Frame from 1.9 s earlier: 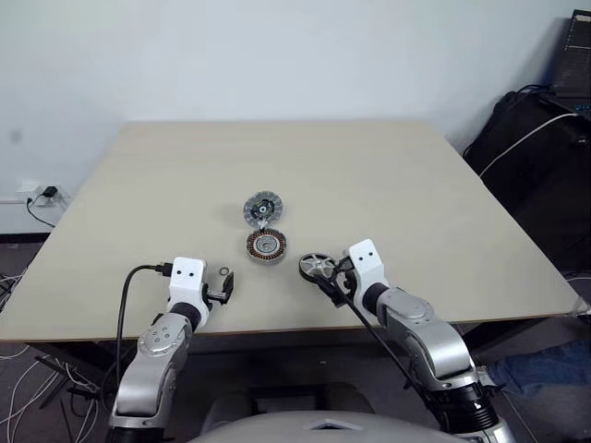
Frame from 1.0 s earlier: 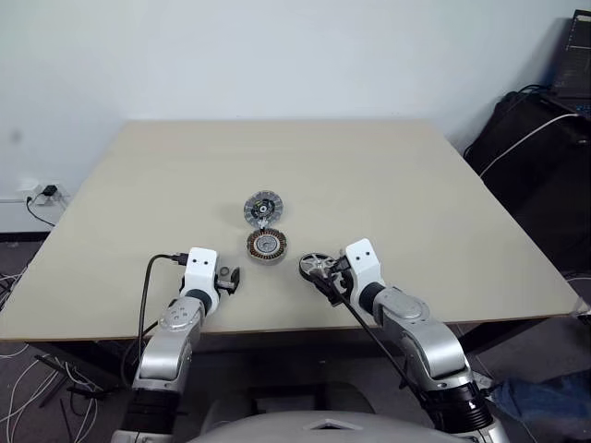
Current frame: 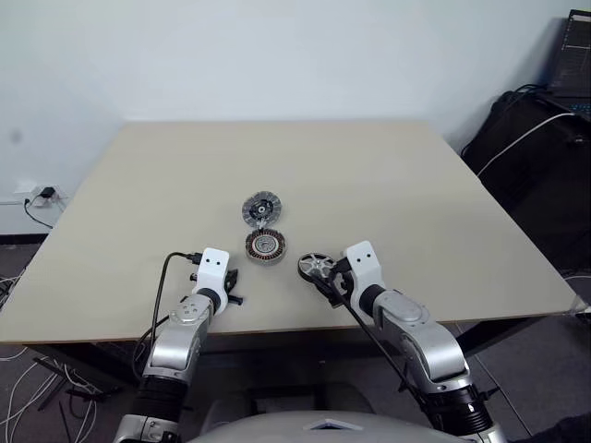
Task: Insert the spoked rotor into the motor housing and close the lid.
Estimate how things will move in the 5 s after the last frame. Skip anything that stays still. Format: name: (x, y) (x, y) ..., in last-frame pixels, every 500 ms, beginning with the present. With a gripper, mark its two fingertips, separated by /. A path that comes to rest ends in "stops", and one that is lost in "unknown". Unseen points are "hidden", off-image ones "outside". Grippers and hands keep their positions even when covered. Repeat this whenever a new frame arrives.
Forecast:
left gripper: (220, 269)/(231, 270) (244, 244)/(254, 245) (261, 238)/(271, 239) (263, 241)/(273, 243) (262, 239)/(273, 241) (241, 245)/(250, 246) (229, 276)/(235, 277) (231, 275)/(237, 276) (238, 275)/(244, 276) stops
right gripper: (309, 276)/(313, 272) (308, 275)/(312, 271) (308, 275)/(312, 271) (308, 275)/(312, 271) (308, 275)/(312, 271) (310, 270)/(314, 266) (299, 250)/(303, 247) (272, 246)/(276, 243) (262, 244)/(265, 241) stops

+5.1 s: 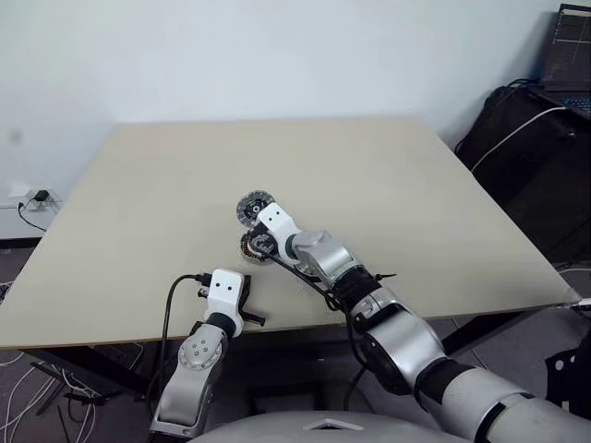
motor housing with copper coils: (260, 246) (259, 246) (259, 246) (259, 246) (259, 246) (259, 246) (259, 246) (263, 248) (272, 255) (272, 266) (272, 266)
round grey motor lid: (256, 209) (255, 209) (254, 209) (254, 209) (254, 209) (254, 209) (255, 209) (261, 210) (270, 216) (268, 227) (269, 227)
right gripper: (259, 245)/(262, 242) (256, 244)/(259, 241) (253, 243)/(257, 240) (252, 242)/(256, 239) (250, 237)/(254, 233) (252, 250)/(256, 241) (253, 253)/(257, 241) (257, 256)/(262, 241) (267, 262)/(272, 247) (267, 273)/(272, 258) (266, 269)/(272, 258)

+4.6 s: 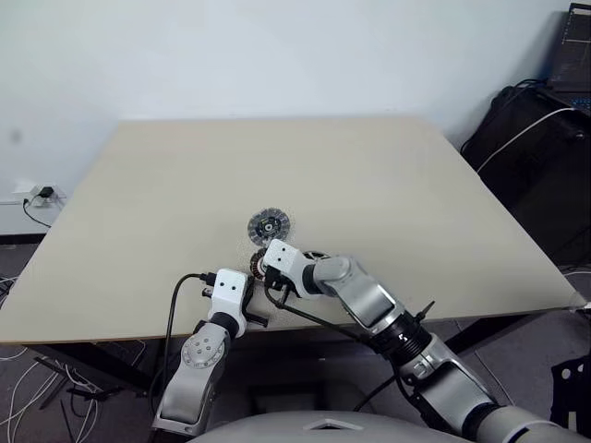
left gripper: (246, 276)/(252, 277) (241, 281)/(247, 281) (236, 285)/(242, 286) stops

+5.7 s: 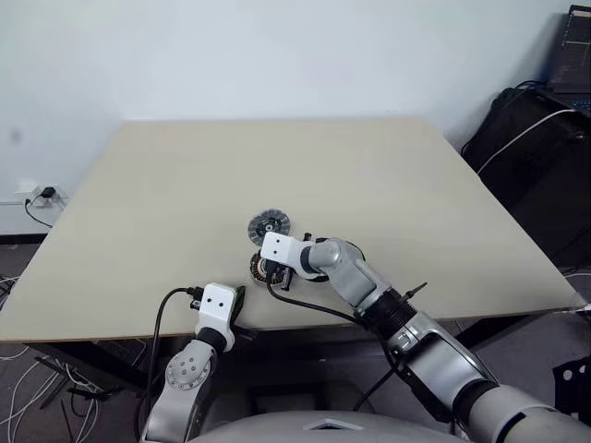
right gripper: (269, 267)/(271, 262) (273, 263)/(277, 259) (272, 262)/(276, 258) (270, 264)/(274, 260) (270, 265)/(273, 261) (271, 266)/(274, 262) (291, 242)/(295, 238) (348, 257)/(351, 253) (345, 263)/(344, 256) (334, 275)/(334, 267) (328, 271)/(325, 260)

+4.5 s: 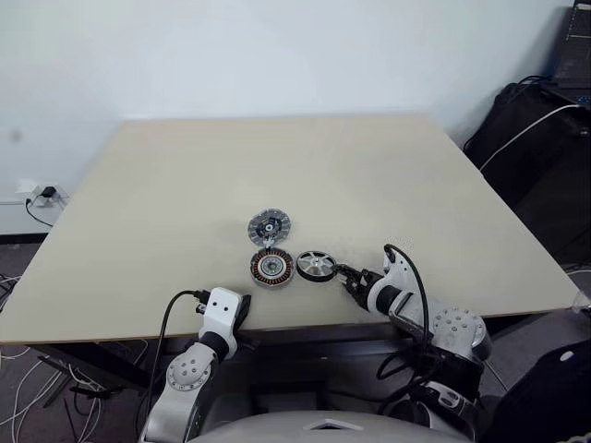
spoked rotor: (316, 267) (314, 267) (312, 262) (299, 256) (284, 251) (277, 256) (270, 260) (270, 262) stops
right gripper: (334, 275)/(334, 267) (328, 271)/(325, 260) (328, 269)/(326, 259) (317, 264)/(314, 254) (303, 260)/(299, 249) (295, 264)/(292, 253) (288, 268)/(284, 257) (287, 267)/(280, 252) (294, 266)/(284, 248) (300, 266)/(292, 250) (304, 267)/(300, 254)

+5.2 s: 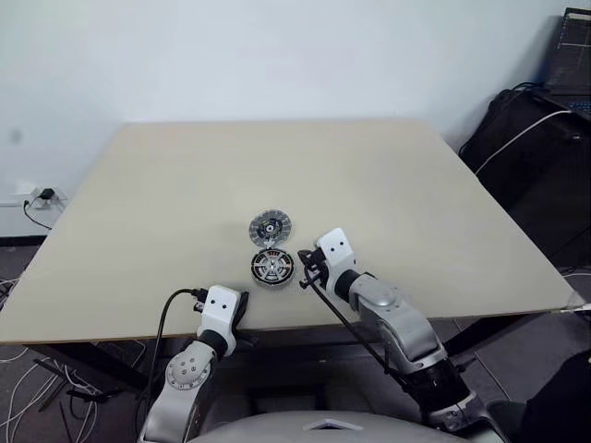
motor housing with copper coils: (272, 268) (272, 268) (272, 268) (272, 268) (272, 268) (272, 267) (276, 265) (297, 264) (306, 267) stops
round grey motor lid: (270, 228) (270, 228) (270, 228) (270, 228) (270, 228) (270, 228) (278, 229) (319, 232) (339, 245) (345, 254) (344, 250)
spoked rotor: (272, 266) (272, 266) (272, 266) (272, 266) (272, 266) (272, 265) (276, 263) (299, 261) (309, 263) stops
right gripper: (302, 265)/(299, 252) (275, 261)/(274, 250) (267, 269)/(270, 259) (269, 275)/(271, 260) (271, 281)/(272, 260) (272, 282)/(272, 258) (277, 279)/(279, 254) (292, 275)/(305, 252) (295, 274)/(311, 252) (294, 277)/(309, 256) (293, 271)/(306, 252)

